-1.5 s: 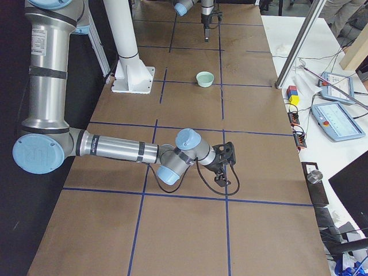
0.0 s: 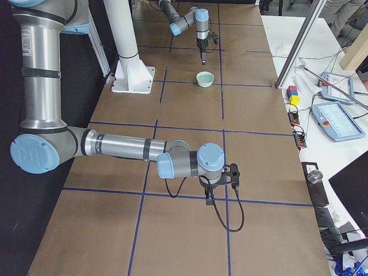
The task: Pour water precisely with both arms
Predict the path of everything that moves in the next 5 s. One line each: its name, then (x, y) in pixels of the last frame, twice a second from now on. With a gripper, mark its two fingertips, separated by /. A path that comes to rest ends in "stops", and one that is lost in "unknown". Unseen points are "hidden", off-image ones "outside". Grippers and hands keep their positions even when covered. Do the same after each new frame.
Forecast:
pale green bowl: (205, 79) (205, 79) (205, 79) (204, 79) (204, 79) (206, 75) (208, 69) (210, 61) (212, 45) (208, 37) (206, 34)
robot's left gripper: (203, 60)/(204, 66) (204, 67)/(207, 72) (203, 69)/(206, 75) (202, 72)/(204, 76) (203, 74)/(203, 74) (204, 73)/(205, 73) (207, 66)/(207, 67) (209, 57)/(209, 57) (211, 42)/(211, 42) (208, 32)/(208, 32) (206, 29)/(206, 29)

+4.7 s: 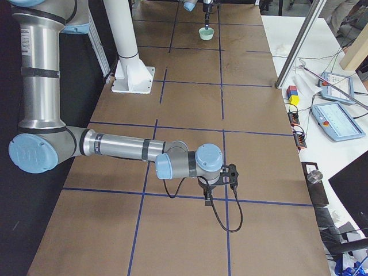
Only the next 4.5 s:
robot's left gripper: (207, 30)/(207, 30) (205, 30)/(205, 30) (204, 30)/(204, 30) (205, 27)/(204, 30) (210, 20)/(209, 23) (212, 10)/(210, 14) outside/(208, 3) outside stops
robot's right gripper: (207, 180)/(208, 200) (207, 180)/(208, 200) (207, 180)/(208, 200) (207, 180)/(208, 200) (207, 180)/(208, 200) (207, 180)/(208, 200) (207, 179)/(208, 200) (205, 178)/(207, 198) (201, 180)/(202, 199) (199, 181)/(201, 201)

